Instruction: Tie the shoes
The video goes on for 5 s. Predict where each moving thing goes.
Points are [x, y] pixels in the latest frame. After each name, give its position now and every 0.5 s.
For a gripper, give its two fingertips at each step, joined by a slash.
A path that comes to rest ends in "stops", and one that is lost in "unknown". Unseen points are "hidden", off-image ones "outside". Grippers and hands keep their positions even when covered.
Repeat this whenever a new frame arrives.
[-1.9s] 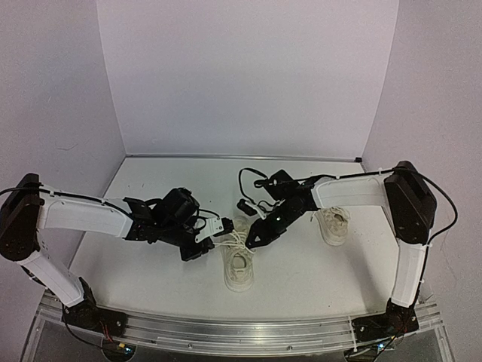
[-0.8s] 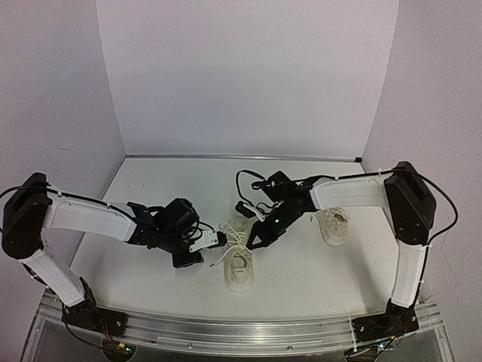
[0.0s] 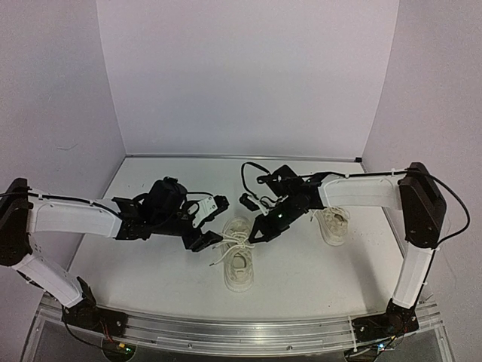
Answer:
left gripper: [223, 239]/[221, 236] [239, 244]/[236, 240] [234, 240]/[234, 240] [229, 241]/[229, 241] [231, 236]/[231, 236] [231, 237]/[231, 237] [238, 244]/[238, 244] [245, 249]/[243, 248] [230, 237]/[229, 235] [223, 228]/[221, 226] [233, 223]/[232, 221]
right gripper: [249, 242]/[249, 242] [251, 244]/[251, 244] [254, 244]/[254, 244] [261, 246]/[261, 246] [258, 254]/[258, 254] [252, 233]/[252, 233] [240, 226]/[240, 226] [238, 223]/[238, 223] [248, 219]/[248, 217] [243, 232]/[243, 229] [252, 248]/[251, 245]

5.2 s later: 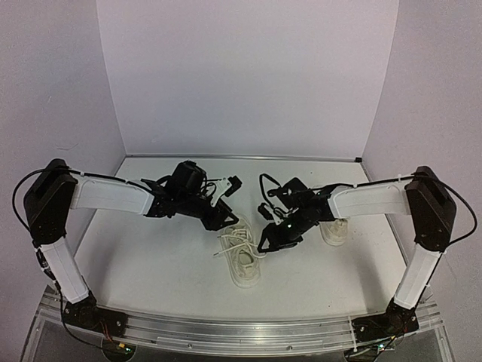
left gripper: [239, 221]/[237, 219] [252, 224]/[251, 222] [248, 229]/[248, 228] [237, 231]/[237, 230] [232, 228]/[232, 228] [231, 225]/[231, 225] [232, 226]/[232, 226] [230, 227]/[230, 227] [230, 225]/[230, 225] stops
right gripper: [258, 252]/[258, 250] [260, 248]/[259, 246] [259, 245]/[258, 242] [248, 236]/[247, 233] [239, 236]/[238, 233] [233, 237]/[232, 234] [232, 236]/[232, 233] [237, 241]/[237, 239] [243, 250]/[243, 250] [248, 258]/[248, 258] [260, 258]/[260, 258]

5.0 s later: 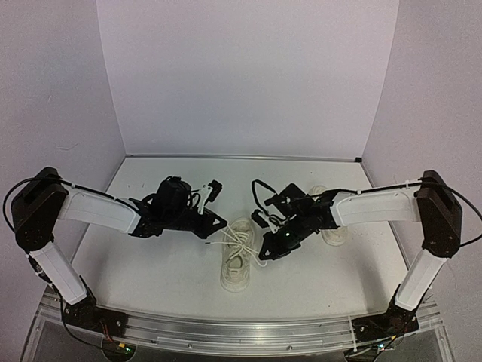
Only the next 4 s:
left gripper: [227, 223]/[227, 223] [224, 224]/[224, 224] [222, 226]/[222, 226] [220, 227]/[220, 227] [219, 228]/[219, 228] [221, 219]/[221, 216] [209, 209]/[209, 205] [194, 238]/[195, 234] [198, 256]/[200, 251]
right gripper: [260, 259]/[260, 259] [264, 254]/[264, 254] [264, 254]/[264, 254] [265, 254]/[265, 254] [266, 251]/[266, 251] [257, 236]/[256, 233] [265, 225]/[265, 221] [279, 256]/[278, 251] [277, 257]/[276, 253]

